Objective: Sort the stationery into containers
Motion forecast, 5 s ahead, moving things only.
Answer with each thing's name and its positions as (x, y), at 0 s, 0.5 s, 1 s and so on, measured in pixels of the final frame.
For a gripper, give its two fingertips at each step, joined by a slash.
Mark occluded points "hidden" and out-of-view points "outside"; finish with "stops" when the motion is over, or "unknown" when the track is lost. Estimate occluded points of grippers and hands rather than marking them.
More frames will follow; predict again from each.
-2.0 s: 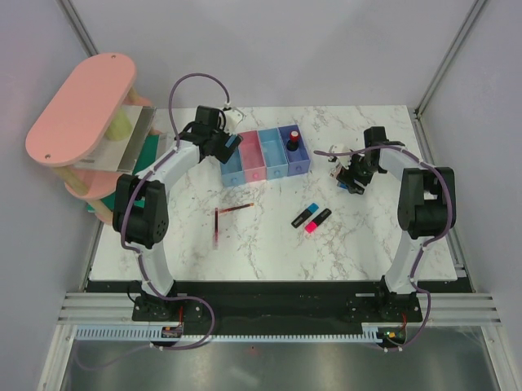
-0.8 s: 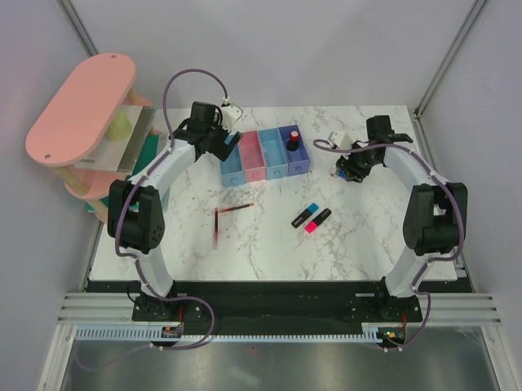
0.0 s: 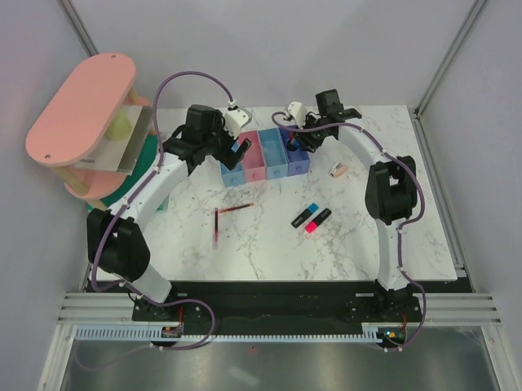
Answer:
small blue bottle: (297, 143) (294, 151) (295, 153) (295, 154) (295, 154) (295, 155) (295, 156) (292, 156) (292, 156) (296, 156) (297, 156)
robot's left gripper: (223, 137)/(242, 157) (222, 139)/(241, 158) (222, 139)/(241, 158) (222, 139)/(241, 158) (222, 139)/(241, 158) (219, 138)/(238, 156) (197, 146)/(218, 160) (194, 139)/(216, 152) (208, 136)/(228, 150) (215, 132)/(235, 146) (218, 131)/(237, 146)
robot's right gripper: (301, 148)/(306, 139) (296, 155)/(300, 146) (296, 158)/(300, 149) (298, 158)/(302, 148) (298, 159)/(304, 147) (300, 154)/(307, 140) (307, 129)/(325, 112) (309, 137)/(327, 122) (310, 135)/(329, 120) (307, 143)/(325, 129) (307, 144)/(326, 130)

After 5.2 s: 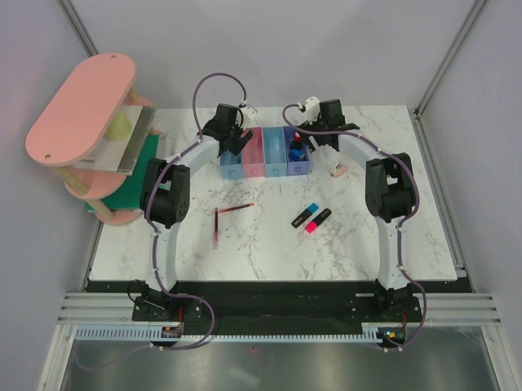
four-compartment organizer: (264, 152) (266, 152) (267, 152) (270, 153) (287, 154) (300, 154) (301, 154) (300, 155) (298, 156) (290, 156) (283, 156)
red-capped black bottle: (296, 142) (298, 142) (300, 143) (302, 143) (317, 144) (328, 144) hidden hidden hidden hidden hidden
small blue bottle: (297, 156) (298, 156) (300, 156) (302, 156) (319, 157) (331, 156) (333, 156) (332, 157) (331, 158) (324, 160) (319, 161)
pale pink mini stapler: (338, 170) (338, 170) (338, 170) (338, 170) (345, 168) stops
robot's left gripper: (219, 130)/(238, 146) (222, 127)/(239, 144) (223, 128)/(239, 146) (225, 127)/(240, 146) (240, 131)/(254, 150) (249, 136)/(262, 156) (247, 136)/(261, 155) (247, 140)/(260, 159) (251, 136)/(266, 155) (247, 119)/(264, 139) (238, 128)/(256, 148)
robot's right gripper: (308, 144)/(327, 130) (311, 145)/(329, 131) (311, 145)/(330, 131) (313, 146)/(331, 132) (326, 141)/(346, 127) (329, 149)/(350, 136) (332, 149)/(353, 136) (324, 150)/(344, 137) (323, 152)/(342, 139) (314, 154)/(333, 141) (308, 155)/(328, 142)

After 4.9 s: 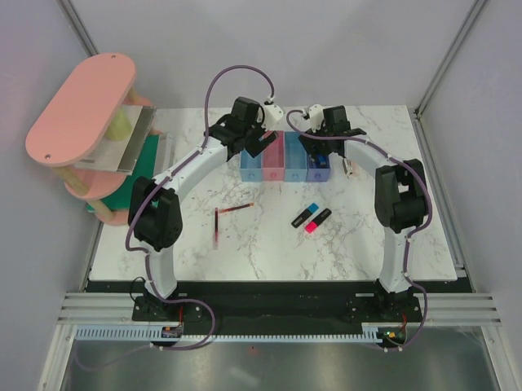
robot's left gripper: (239, 124)/(257, 144) (235, 131)/(253, 150) (226, 134)/(246, 154) (216, 129)/(237, 151) (214, 132)/(234, 155) (214, 132)/(233, 155) (212, 132)/(232, 155) (212, 135)/(232, 158) (212, 138)/(231, 162) stops
robot's right gripper: (309, 155)/(329, 142) (303, 154)/(322, 140) (330, 144)/(352, 131) (350, 159)/(368, 159) (344, 165)/(358, 167) (351, 163)/(367, 165) (356, 162)/(375, 163) (350, 161)/(369, 161) (346, 163)/(366, 160) (342, 163)/(361, 160) (339, 161)/(357, 159)

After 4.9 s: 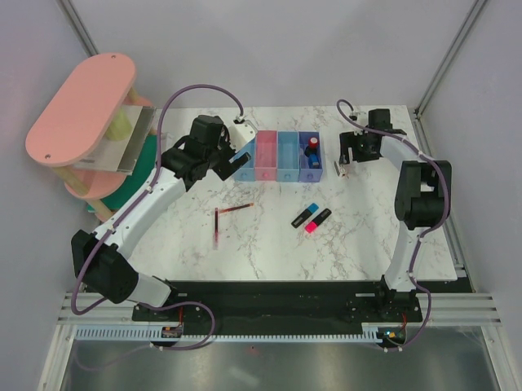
pale pink mini stapler: (341, 169) (342, 168) (342, 168) (342, 166) (342, 165) hidden hidden hidden (287, 155) stops
robot's left gripper: (212, 140)/(231, 164) (212, 140)/(231, 164) (211, 140)/(231, 164) (211, 140)/(230, 163) (211, 140)/(230, 163) (206, 142)/(226, 166) (202, 146)/(222, 170) (201, 147)/(221, 171) (203, 152)/(222, 177) (204, 156)/(223, 181) (205, 162)/(223, 187)
robot's right gripper: (340, 163)/(358, 160) (335, 172)/(352, 170) (331, 176)/(347, 173) (336, 171)/(348, 168) (340, 169)/(349, 167) (348, 143)/(357, 138) (312, 140)/(319, 134) (292, 154)/(299, 148) (287, 158)/(293, 152) (284, 159)/(293, 150) (287, 158)/(296, 148)

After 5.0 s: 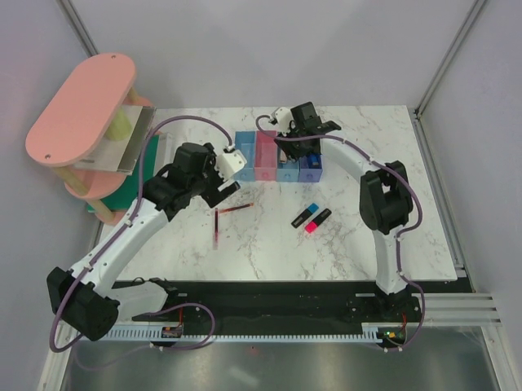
dark red pen: (216, 228) (216, 228) (216, 228) (216, 228) (214, 227) (210, 225) (225, 167) (242, 147) (245, 150) (242, 154) (241, 155)
robot's left gripper: (205, 165)/(223, 190) (217, 196)/(226, 221) (207, 194)/(224, 214) (207, 211)/(224, 225) (211, 220)/(220, 226) (215, 223)/(215, 223) (227, 166)/(227, 166) (252, 136)/(252, 136) (254, 142)/(254, 142) (241, 143)/(253, 150) (236, 142)/(249, 151)
robot's right gripper: (288, 157)/(298, 148) (309, 166)/(327, 145) (320, 176)/(338, 155) (320, 176)/(339, 156) (318, 176)/(337, 157) (318, 176)/(337, 157) (320, 175)/(340, 157) (315, 187)/(335, 173) (311, 207)/(325, 192) (305, 213)/(312, 192) (306, 218)/(308, 195)

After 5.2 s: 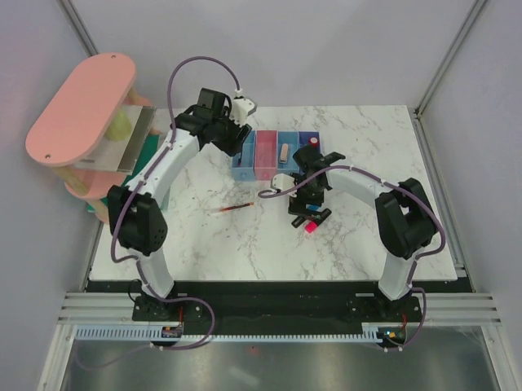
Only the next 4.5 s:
orange and black pen: (235, 209) (235, 209) (235, 209) (235, 209) hidden (241, 189) (246, 167) (244, 146) stops
blue-capped black highlighter: (304, 215) (304, 215) (303, 213) (301, 204) (284, 171) (270, 149) (266, 145) stops
robot's left gripper: (229, 140)/(241, 151) (215, 192)/(223, 204) (216, 195)/(223, 207) (220, 207)/(226, 219) (226, 207)/(226, 208) (230, 209)/(230, 209) (245, 168)/(245, 168) (238, 152)/(238, 152) (237, 150)/(237, 150) (241, 155)/(241, 155)
robot's right gripper: (308, 219)/(309, 196) (305, 221)/(304, 202) (305, 217)/(304, 210) (302, 208)/(303, 203) (293, 185)/(294, 178) (266, 155)/(270, 150) (262, 138)/(266, 134) (259, 145)/(263, 143) (262, 146)/(266, 143) (264, 147)/(269, 144)

